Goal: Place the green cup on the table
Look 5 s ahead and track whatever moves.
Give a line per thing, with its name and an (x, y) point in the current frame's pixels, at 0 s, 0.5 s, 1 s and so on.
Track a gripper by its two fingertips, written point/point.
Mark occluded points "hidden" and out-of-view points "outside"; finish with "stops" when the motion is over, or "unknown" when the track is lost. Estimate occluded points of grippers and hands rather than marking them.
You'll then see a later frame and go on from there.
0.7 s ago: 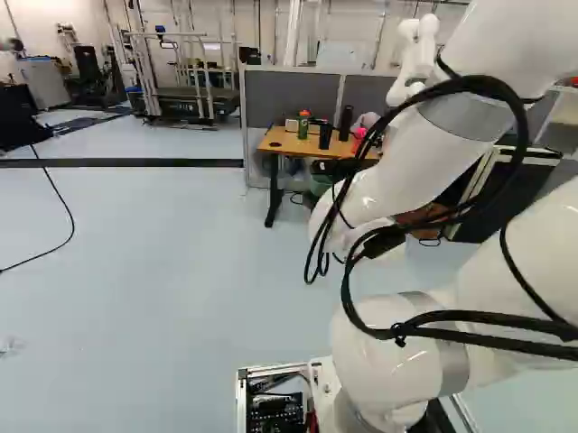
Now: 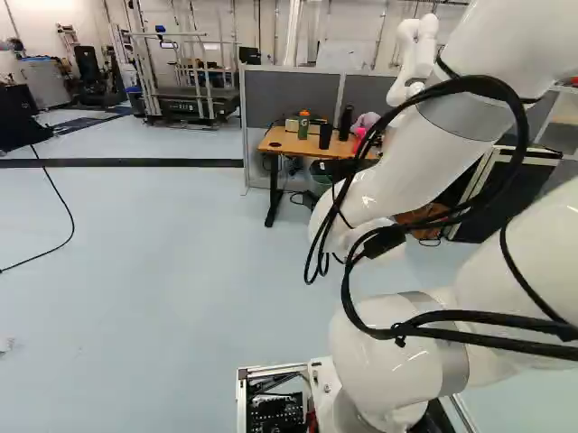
green cup: (323, 190) (323, 190) (323, 190) (323, 190) (323, 189) (322, 180) (319, 167) hidden hidden hidden hidden
black robot gripper: (309, 192)/(338, 193) (309, 192)/(338, 193) (309, 192)/(338, 193) (309, 192)/(338, 193) (309, 191)/(338, 192) (308, 183)/(336, 184) (306, 169)/(332, 170) (304, 159)/(328, 160) (303, 157)/(326, 158) stops

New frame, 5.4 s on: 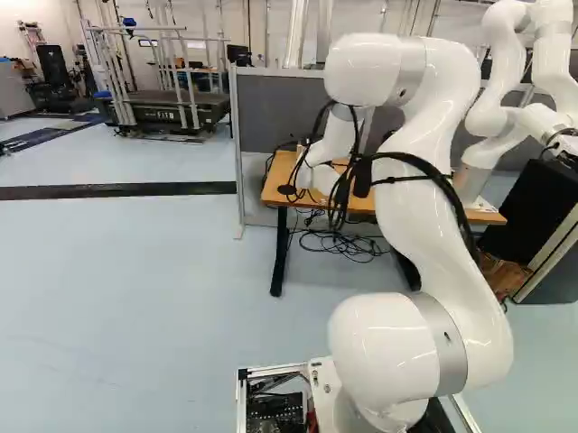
black robot gripper: (302, 165)/(323, 166) (298, 167)/(328, 169) (294, 162)/(331, 164) (292, 161)/(331, 162) (288, 165)/(330, 167) (287, 170)/(331, 172) (288, 178)/(335, 179) (289, 181)/(337, 183) (291, 183)/(341, 185) (294, 187)/(346, 189) (298, 192)/(351, 194)

